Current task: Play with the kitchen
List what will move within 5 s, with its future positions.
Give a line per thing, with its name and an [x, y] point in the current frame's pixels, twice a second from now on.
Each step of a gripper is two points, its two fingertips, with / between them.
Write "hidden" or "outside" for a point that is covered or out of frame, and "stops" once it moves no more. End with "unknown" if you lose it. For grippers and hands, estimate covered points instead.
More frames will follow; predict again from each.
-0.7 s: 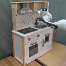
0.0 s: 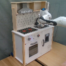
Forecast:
small metal pot: [40, 27] [40, 27] [40, 27] [40, 27] [40, 27] [40, 27] [40, 26] [39, 24] [35, 23] [32, 23] [30, 24]
gripper: [40, 22]/[41, 26] [40, 25]/[41, 28] [40, 26]/[41, 29] [39, 27]/[40, 30] [39, 29]/[39, 29] [39, 28]/[39, 28] [41, 26]/[41, 26] [41, 25]/[41, 25] [37, 24]/[37, 24] [34, 24]/[34, 24] [32, 25]/[32, 25]

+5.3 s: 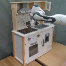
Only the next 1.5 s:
small metal pot: [28, 24] [27, 26] [25, 28] [24, 29]
gripper: [30, 25]/[30, 25] [28, 26]/[28, 26] [26, 27]/[26, 27] [25, 29]/[26, 31]

